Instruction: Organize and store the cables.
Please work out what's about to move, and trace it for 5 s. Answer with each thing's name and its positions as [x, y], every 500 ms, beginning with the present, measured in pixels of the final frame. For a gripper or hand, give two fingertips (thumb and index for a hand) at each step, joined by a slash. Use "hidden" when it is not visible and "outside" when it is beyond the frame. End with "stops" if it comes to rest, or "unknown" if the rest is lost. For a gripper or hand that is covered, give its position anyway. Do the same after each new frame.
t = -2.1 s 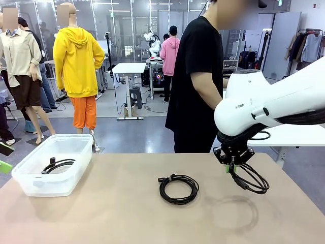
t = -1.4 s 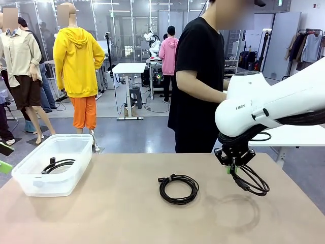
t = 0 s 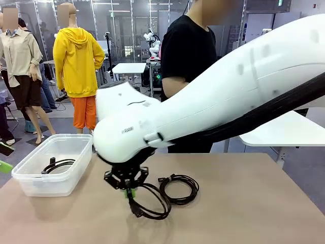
coiled black power cord: [149, 202] [145, 207] [146, 210] stops
hand on the left: outside outside outside outside outside [236, 81]/[239, 84] [237, 80]/[241, 83] [239, 78]/[242, 81] [241, 77]/[244, 79] [240, 77]/[243, 79] [238, 76]/[241, 78]
hand on the right: outside outside outside outside outside [236, 78]/[242, 83] [237, 76]/[243, 80] [239, 75]/[245, 77] [240, 74]/[246, 75] [240, 74]/[246, 75] [237, 74]/[244, 76]
robot's left gripper: [10, 171]/[13, 154] [10, 171]/[13, 154] [10, 171]/[13, 154] [14, 175]/[16, 160] [37, 175]/[31, 164] [75, 173]/[59, 167] [75, 171]/[59, 165] [90, 176]/[70, 170] [121, 187]/[92, 184] [131, 192]/[103, 193] [136, 198]/[108, 203]
robot's right gripper: [132, 196]/[127, 197] [130, 207]/[124, 207] [138, 202]/[114, 204] [153, 181]/[127, 181] [202, 169]/[177, 172] [247, 175]/[227, 183] [247, 174]/[227, 183] [262, 158]/[246, 168] [321, 157]/[323, 172] outside outside

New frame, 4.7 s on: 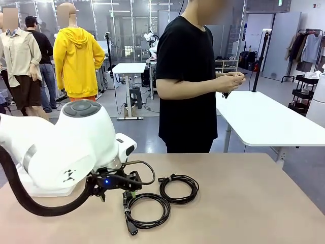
coiled black power cord: [146, 211] [146, 211] [146, 211] [146, 211] [146, 211] [146, 211] [146, 211] [145, 209] [142, 207] [140, 206] [137, 202]
coiled black cable with grey strap: [230, 86] [230, 85] [229, 85] [229, 83] [230, 83] [230, 84] [230, 84] [229, 85] [231, 90] [234, 99] [235, 108]
hand on the left: [240, 76]/[243, 78] [237, 75]/[240, 77] [236, 74]/[240, 76] [234, 71]/[238, 73] [235, 71]/[240, 74] [236, 72]/[240, 77] [236, 73]/[241, 81] [235, 75]/[240, 83] [236, 85]/[238, 92] [236, 95]/[238, 102] [232, 104]/[236, 111]
hand on the right: [238, 74]/[245, 77] [236, 73]/[243, 75] [236, 73]/[242, 75] [236, 71]/[241, 74] [236, 70]/[242, 73] [236, 70]/[241, 73] [236, 70]/[243, 69] [234, 70]/[241, 70] [238, 82]/[244, 84] [238, 95]/[243, 100] [233, 104]/[240, 108]
robot's left gripper: [134, 194]/[106, 197] [137, 198]/[109, 203] [134, 198]/[107, 204] [135, 205]/[109, 213] [139, 206]/[114, 213] [132, 212]/[126, 214] [130, 212]/[129, 212] [130, 211]/[125, 212] [127, 202]/[121, 203] stops

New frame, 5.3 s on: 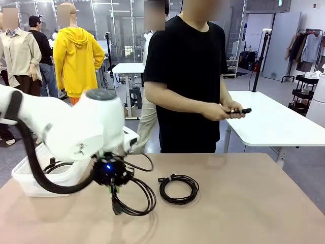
coiled black power cord: [133, 196] [92, 168] [60, 155] [55, 156] [50, 150] [50, 147] [54, 155] [58, 164] stops
coiled black cable with grey strap: [235, 111] [227, 124] [241, 168] [252, 184] stops
hand on the left: [226, 108]/[229, 115] [219, 125]/[219, 132] [229, 162]/[225, 169] [229, 167]/[225, 175] [202, 147]/[201, 154] [187, 148]/[186, 153] [178, 146]/[176, 152] [170, 142]/[167, 149] [161, 139]/[159, 146] [150, 142]/[149, 149] [142, 144]/[140, 150]
hand on the right: [233, 108]/[240, 111] [225, 121]/[230, 123] [222, 132]/[225, 135] [211, 135]/[213, 137] [212, 141]/[213, 146] [212, 144]/[214, 149] [215, 141]/[216, 146] [218, 140]/[218, 145] [213, 147]/[214, 152] [200, 145]/[201, 150] [191, 146]/[193, 151]
robot's left gripper: [119, 190]/[114, 190] [81, 156]/[76, 156] [43, 148]/[38, 147] [41, 149]/[37, 148] [37, 144]/[33, 144] [37, 140]/[33, 140] [47, 158]/[43, 158] [53, 164]/[39, 164] [53, 158]/[36, 158] [50, 158]/[31, 157] [50, 158]/[31, 157]

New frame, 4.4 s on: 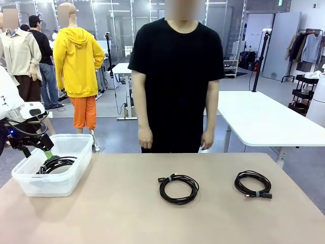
hand on the left: [151, 142]/[150, 148] [143, 143]/[142, 150] [135, 145]/[133, 152] [131, 146]/[129, 153] [138, 145]/[136, 152] [142, 146]/[140, 152] stops
hand on the right: [202, 145]/[203, 149] [193, 146]/[195, 150] [185, 146]/[186, 151] [180, 147]/[182, 152] [187, 146]/[188, 151] [191, 146]/[193, 151] stops
robot's left gripper: [50, 158]/[31, 157] [50, 158]/[31, 157] [50, 158]/[31, 157] [52, 147]/[34, 144] [39, 150]/[27, 142] [27, 163]/[21, 150] [27, 163]/[21, 150] [27, 163]/[21, 150] [48, 162]/[45, 146] [110, 159]/[107, 141] [147, 164]/[140, 148]

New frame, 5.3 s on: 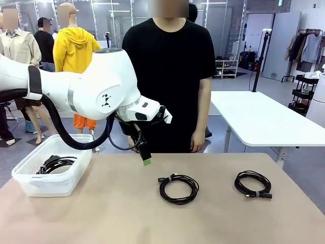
coiled black cable with grey strap: [179, 189] [179, 189] [179, 189] [179, 189] [179, 189] [179, 189] [179, 189] [179, 186] [173, 172] [165, 165] [158, 166]
hand on the left: [142, 146]/[140, 152] [142, 146]/[140, 152] [142, 146]/[140, 152] [142, 146]/[140, 152] [142, 146]/[140, 152] [141, 146]/[138, 152] [136, 146]/[134, 152] [133, 146]/[130, 152] [134, 146]/[132, 152] [136, 146]/[134, 152] [138, 146]/[135, 152]
hand on the right: [191, 147]/[193, 152] [191, 147]/[193, 152] [191, 147]/[193, 152] [191, 147]/[192, 152] [190, 147]/[192, 151] [189, 146]/[190, 151] [187, 147]/[188, 152] [184, 148]/[186, 153] [185, 148]/[187, 153] [187, 147]/[189, 153] [188, 147]/[190, 153]
robot's left gripper: [148, 162]/[141, 147] [149, 164]/[142, 148] [166, 173]/[155, 159] [175, 178]/[161, 166] [176, 180]/[163, 169] [174, 183]/[163, 173] [172, 184]/[165, 177] [170, 181]/[168, 179] [167, 163]/[164, 161] [144, 159]/[141, 157] [142, 161]/[139, 159]

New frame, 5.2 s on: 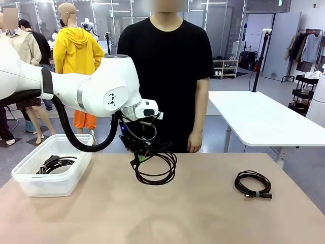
coiled black cable with grey strap: [155, 167] [130, 145] [81, 127] [55, 129] [56, 145] [59, 155] [59, 159] stops
robot's left gripper: [143, 160]/[139, 159] [119, 142]/[115, 141] [64, 129]/[60, 130] [39, 133]/[34, 135] [42, 153]/[38, 154] [48, 159]/[37, 162] [51, 152]/[28, 159] [51, 151]/[27, 157] [51, 151]/[27, 157] [51, 151]/[27, 157] [61, 143]/[39, 145]

